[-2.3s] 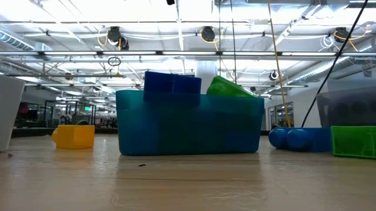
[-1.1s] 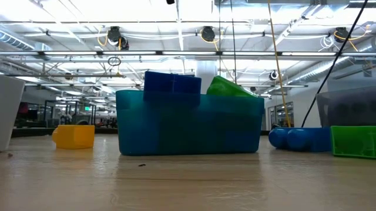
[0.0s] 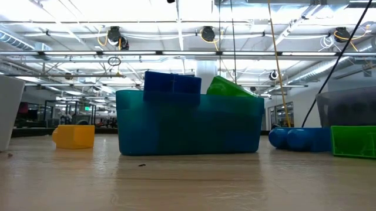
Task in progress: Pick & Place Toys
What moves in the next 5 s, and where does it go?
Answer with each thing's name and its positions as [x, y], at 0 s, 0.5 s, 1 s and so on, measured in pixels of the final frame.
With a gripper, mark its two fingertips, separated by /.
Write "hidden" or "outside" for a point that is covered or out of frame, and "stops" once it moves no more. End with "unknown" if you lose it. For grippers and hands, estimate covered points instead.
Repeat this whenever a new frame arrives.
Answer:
orange toy block: hidden hidden hidden hidden [347, 14] [371, 23] hidden hidden hidden hidden hidden
robot's right gripper: outside outside outside outside outside outside outside outside outside outside [272, 2]/[270, 26]

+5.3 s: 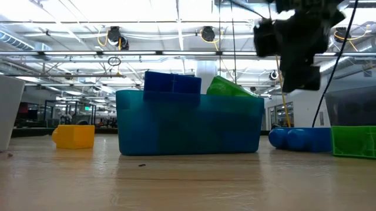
light blue toy block: [301, 139] [301, 139] [301, 139] [299, 139] [294, 139] [291, 138] [289, 136] [286, 134] [269, 87] [244, 22] [233, 1]
teal plastic bin: [190, 124] [190, 124] [190, 124] [190, 124] [190, 124] [188, 124] [186, 124] [184, 124] [179, 124] [175, 124] [175, 124]
robot's right gripper: [279, 71]/[283, 89] [295, 98]/[299, 111] [295, 107]/[297, 119] [283, 111]/[287, 125] [283, 118]/[286, 127] [276, 124]/[279, 134] [271, 117]/[273, 127] [270, 125]/[270, 126] [266, 87]/[266, 87] [242, 5]/[242, 5] outside

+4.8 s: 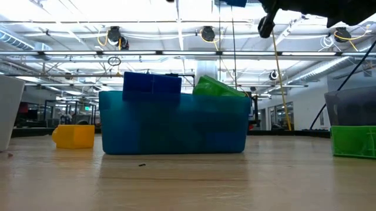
light blue toy block: [233, 1] [233, 0] [230, 0] [222, 1] hidden [167, 30] [176, 60] [180, 82] [179, 86] stops
robot's left gripper: outside outside [229, 6]/outside outside outside [177, 31]/[177, 14] [179, 75]/[181, 61] [183, 78]/[185, 63] [186, 77]/[189, 49] [193, 42]/[195, 15] [189, 33]/[190, 9]

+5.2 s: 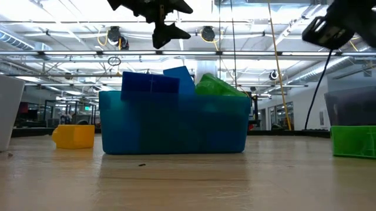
green toy block: [357, 142] [362, 143] [366, 143] [341, 117] [290, 53] [220, 60] [216, 82] [215, 94] stops
robot's left gripper: [190, 35]/[191, 11] [189, 35]/[191, 11] [189, 37]/[191, 14] [189, 36]/[191, 15] [189, 30]/[189, 8] outside outside outside [126, 29]/[117, 10] [102, 83]/[83, 74] [97, 123]/[74, 121]
robot's right gripper: outside [345, 99]/[319, 113] outside/[338, 153] [346, 152]/[325, 151] [281, 65]/[273, 77] [205, 52]/[208, 64] [199, 80]/[203, 91] [197, 80]/[204, 97] [206, 41]/[208, 69] [210, 36]/[212, 60] [215, 41]/[218, 65]

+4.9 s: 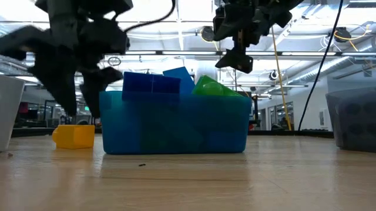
yellow toy block: [74, 137] [74, 137] [84, 135] [97, 135] [97, 129] [118, 75] [132, 54] [136, 63] [140, 72] [130, 83] [130, 82]
robot's left gripper: [100, 116]/[78, 113] [92, 134]/[67, 132] [93, 142]/[73, 143] [103, 139]/[95, 139] [95, 134]/[89, 136] [115, 90]/[112, 86] [139, 64]/[133, 56] [135, 79]/[128, 71] [141, 87]/[131, 74] [147, 82]/[138, 64] [150, 72]/[144, 53]
robot's right gripper: [215, 41]/[217, 65] [216, 42]/[218, 66] [216, 42]/[218, 66] [216, 53]/[220, 77] [207, 43]/[211, 69] [201, 33]/[204, 59] [199, 27]/[201, 54] stops

